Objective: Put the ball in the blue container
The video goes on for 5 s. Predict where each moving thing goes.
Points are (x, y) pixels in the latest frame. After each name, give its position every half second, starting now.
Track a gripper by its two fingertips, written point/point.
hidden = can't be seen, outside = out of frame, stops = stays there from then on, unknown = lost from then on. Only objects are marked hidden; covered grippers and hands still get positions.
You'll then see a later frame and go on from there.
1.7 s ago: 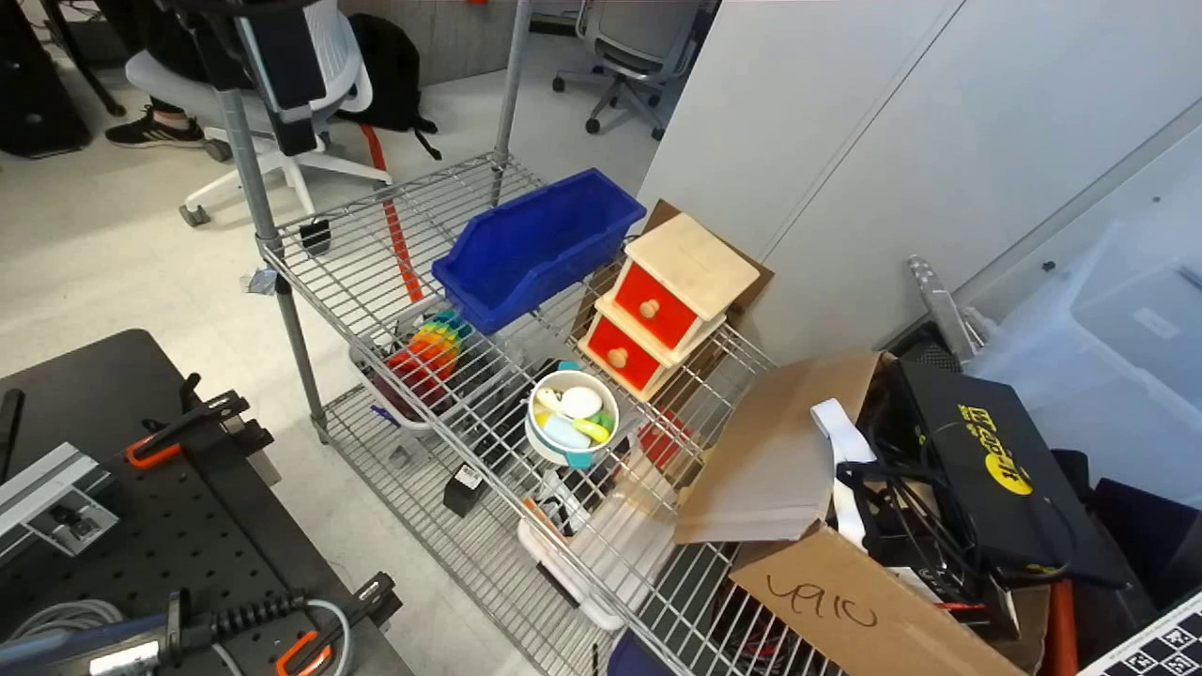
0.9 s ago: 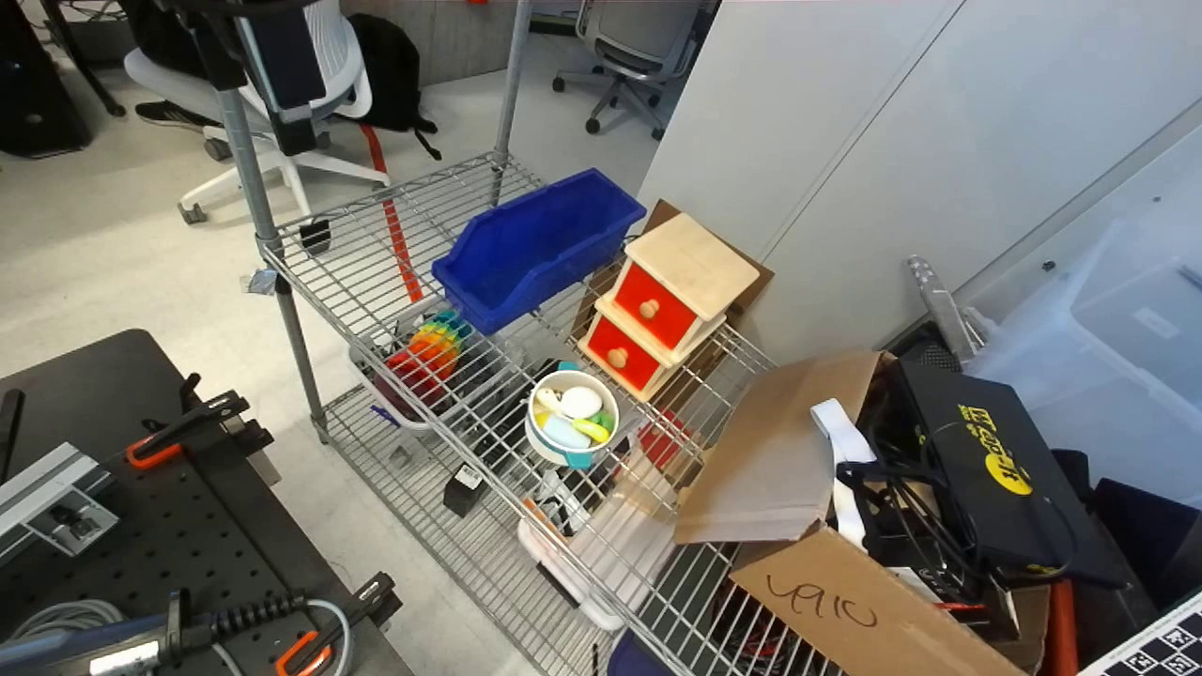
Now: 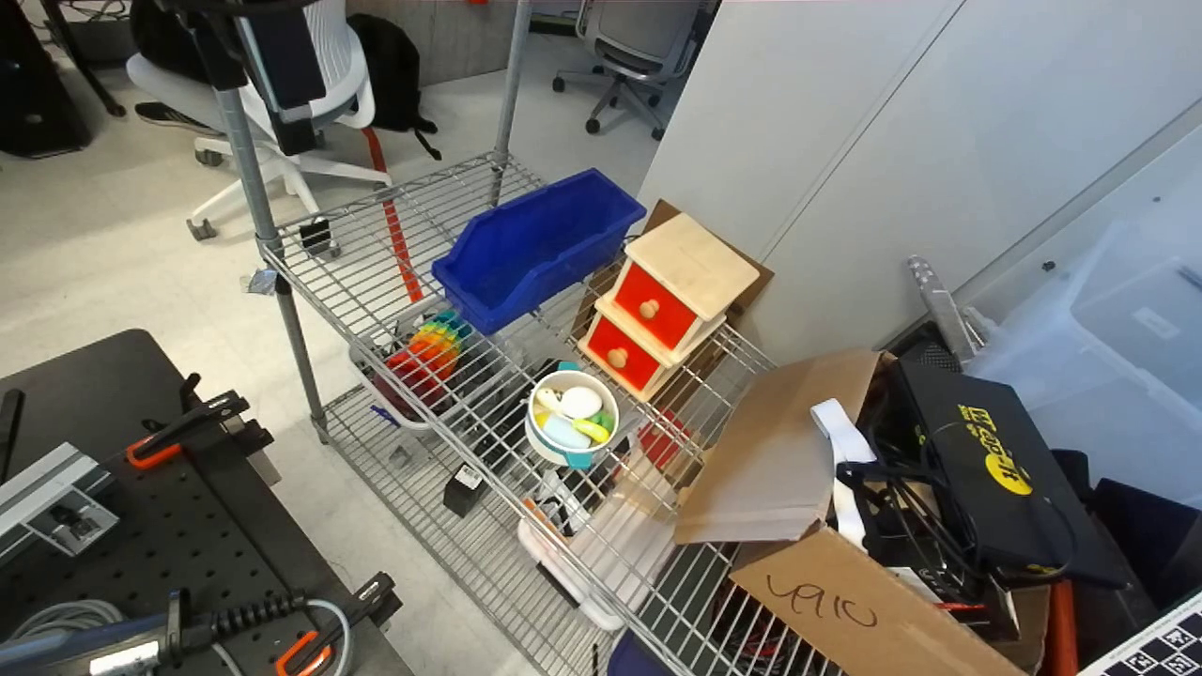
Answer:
gripper: (297, 147)/(235, 88) (303, 153)/(245, 94) (337, 166)/(290, 103) (423, 218)/(373, 141) (466, 245)/(386, 190) (467, 239)/(384, 186) (467, 239)/(384, 186) (467, 239)/(384, 185) (467, 242)/(384, 189) (500, 323)/(426, 267) (532, 383)/(468, 329)

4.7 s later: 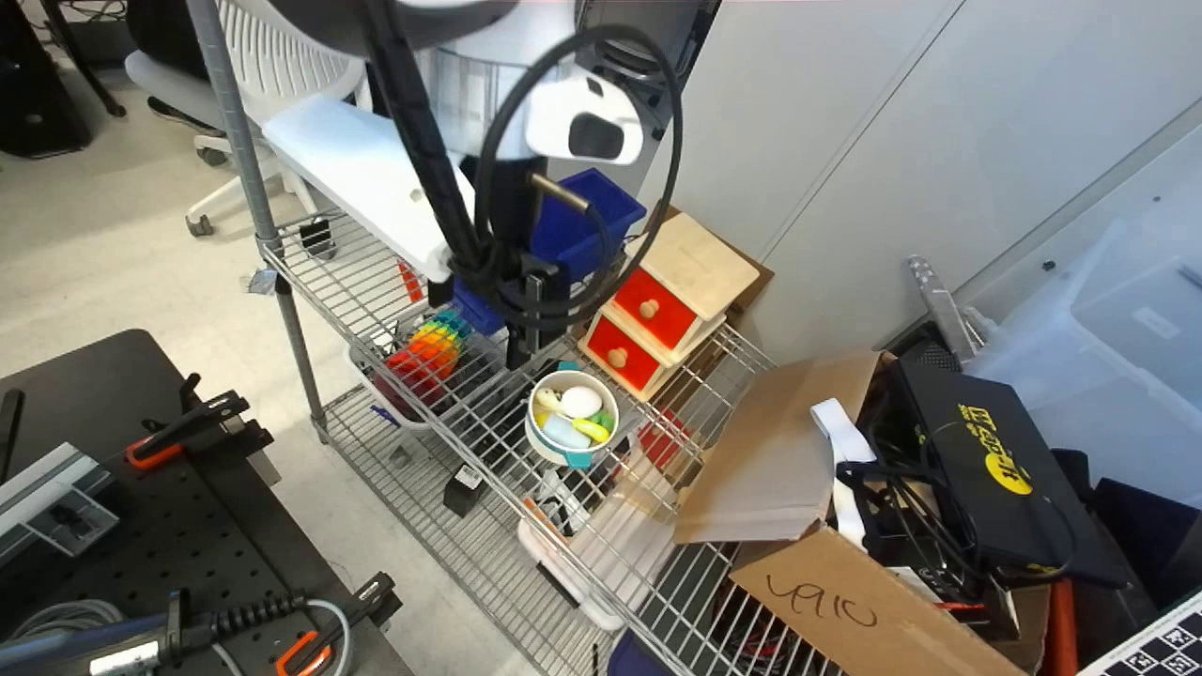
gripper: (513, 360)/(443, 304) (547, 381)/(485, 329) (563, 390)/(504, 343) (570, 409)/(511, 363) stops

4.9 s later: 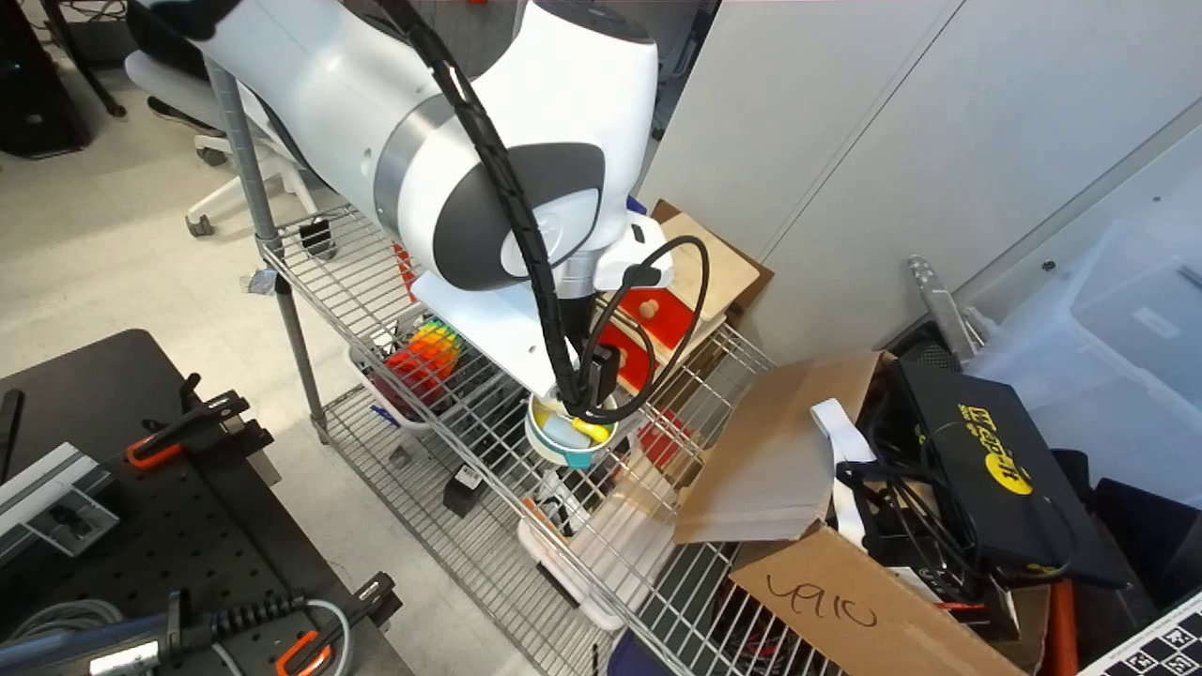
gripper: (571, 405)/(511, 359) (571, 405)/(511, 359) (571, 405)/(511, 359) (571, 405)/(511, 359) (571, 405)/(511, 359) (571, 405)/(511, 359) (571, 405)/(511, 359) (571, 405)/(511, 359) (571, 405)/(511, 359) (570, 410)/(511, 364) (585, 419)/(532, 375)

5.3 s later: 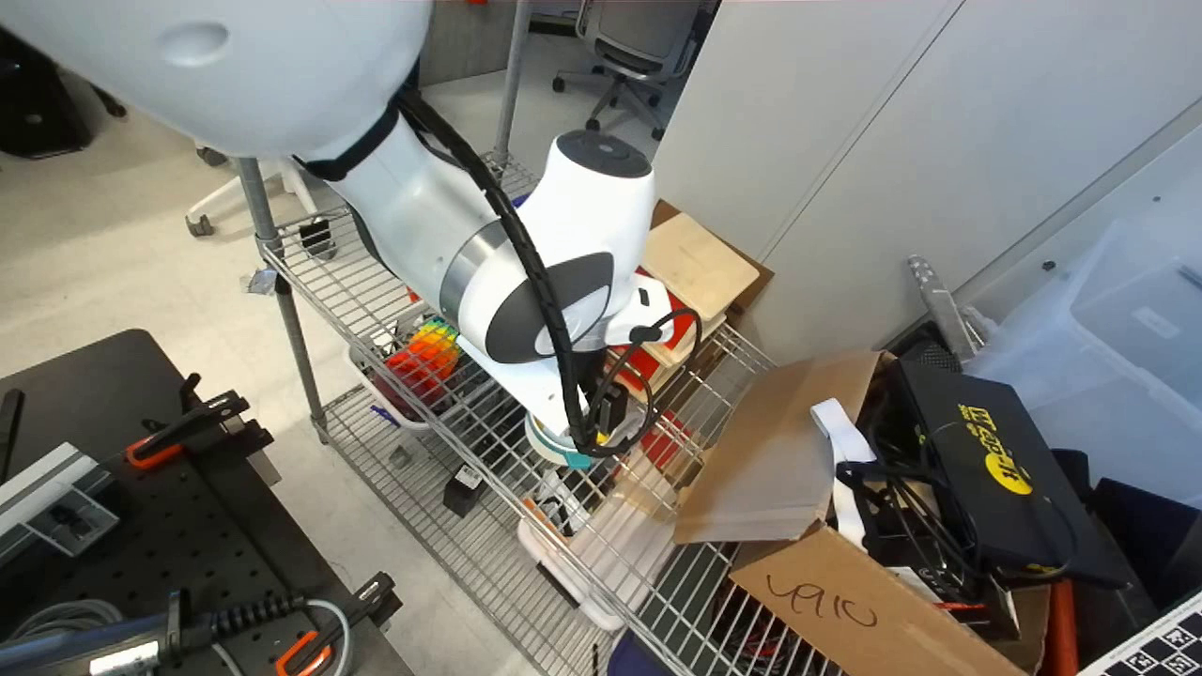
gripper: (587, 429)/(537, 386) (594, 425)/(548, 381) (598, 424)/(554, 379) (608, 419)/(565, 376) (610, 415)/(566, 374) (610, 415)/(567, 373) (611, 415)/(567, 373) (611, 415)/(567, 373) (610, 416)/(566, 374) (608, 416)/(564, 374) (601, 422)/(557, 380)

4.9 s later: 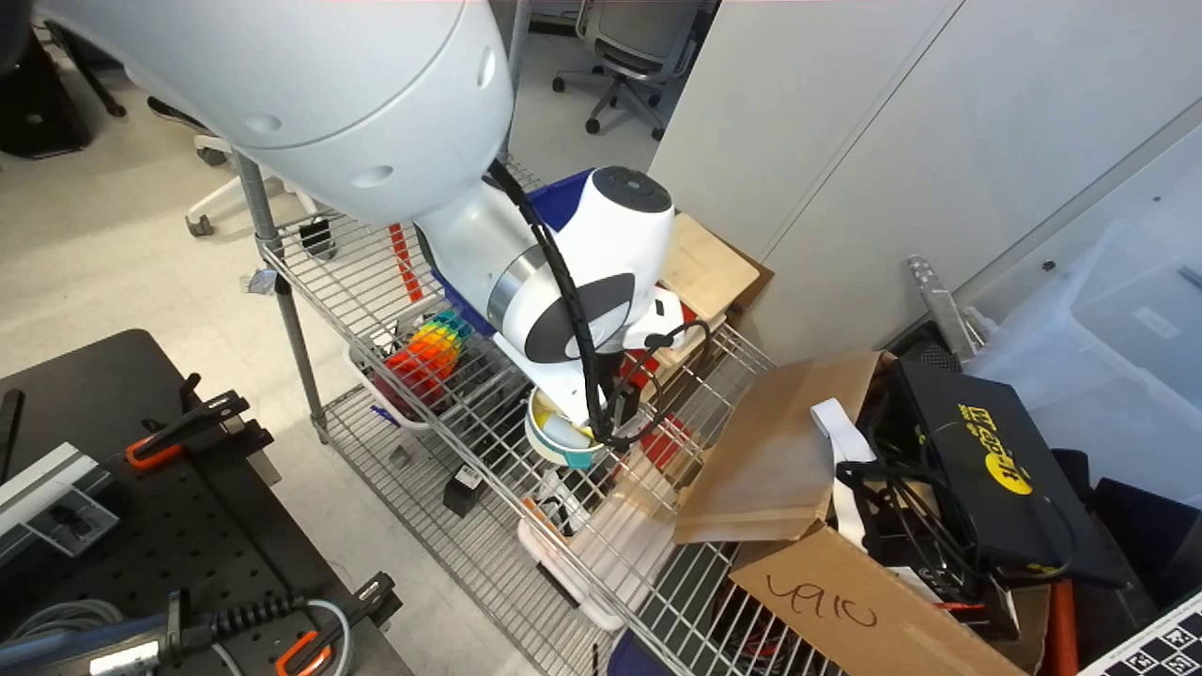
gripper: (601, 421)/(558, 380) (601, 422)/(557, 380) (590, 417)/(566, 393) (589, 415)/(566, 393) (594, 402)/(570, 381) (607, 358)/(580, 339) (603, 322)/(575, 304) (581, 286)/(554, 269) (546, 250)/(519, 232) (528, 248)/(501, 229) (526, 252)/(499, 233)

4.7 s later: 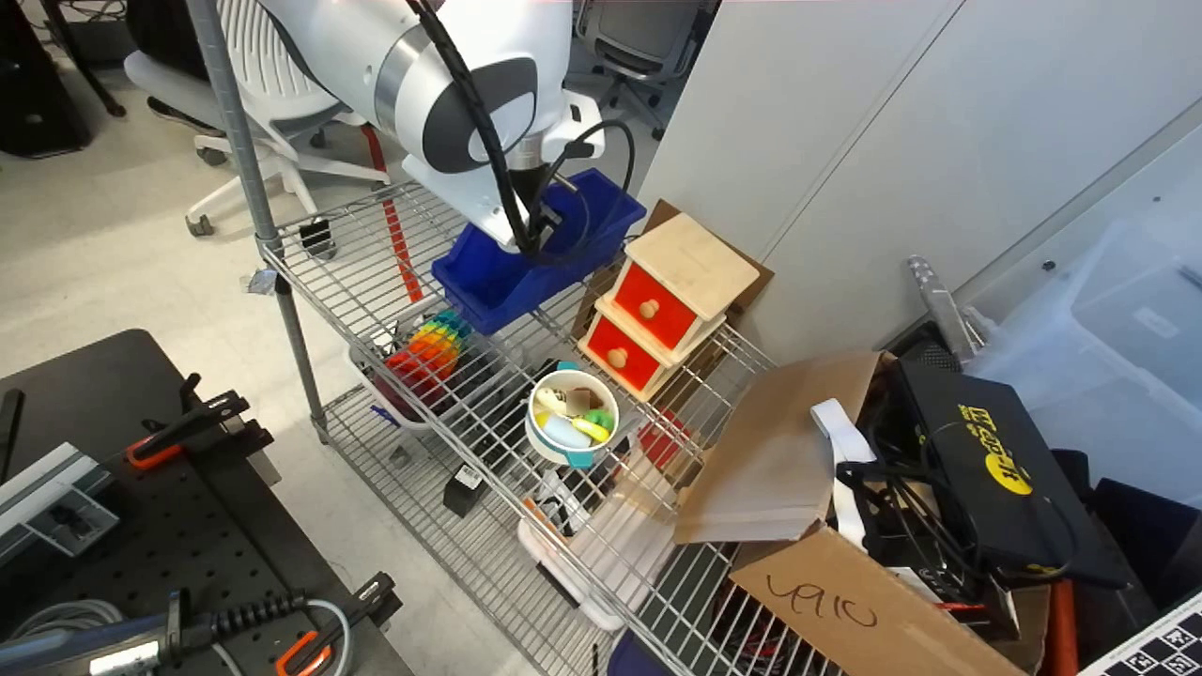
gripper: (527, 251)/(500, 231) (527, 253)/(498, 232) (539, 258)/(490, 222) (540, 262)/(490, 226) (566, 270)/(507, 242) (552, 256)/(491, 229) (550, 254)/(480, 237) (547, 250)/(472, 253) (529, 255)/(454, 253) (544, 262)/(473, 250) (538, 264)/(469, 251)

